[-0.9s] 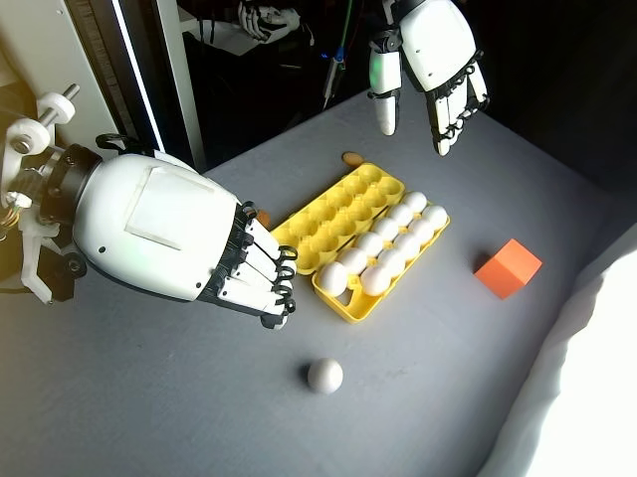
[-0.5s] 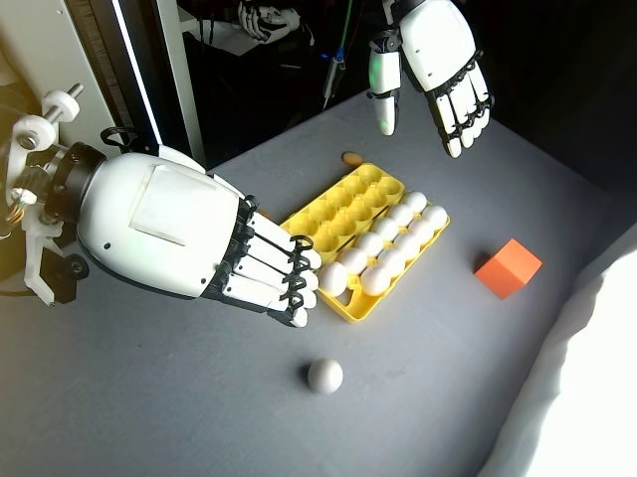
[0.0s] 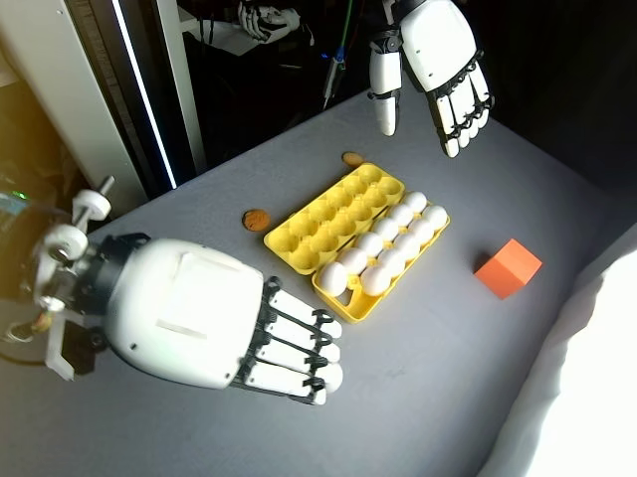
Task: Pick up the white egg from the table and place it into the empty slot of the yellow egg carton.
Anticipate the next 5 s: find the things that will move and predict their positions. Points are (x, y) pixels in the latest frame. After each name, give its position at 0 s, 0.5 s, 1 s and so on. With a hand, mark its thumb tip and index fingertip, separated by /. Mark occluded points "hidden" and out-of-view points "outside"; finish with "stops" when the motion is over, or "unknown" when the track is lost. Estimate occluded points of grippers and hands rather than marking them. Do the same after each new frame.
left robot hand: (249, 298)/(337, 331) (299, 341)/(364, 375) (310, 354)/(369, 380) (314, 362)/(361, 380) (311, 367)/(348, 378) (311, 368)/(342, 377) (317, 364)/(348, 373) (334, 353)/(366, 362) (347, 313)/(380, 320) (348, 290)/(381, 294) (340, 284)/(375, 287)

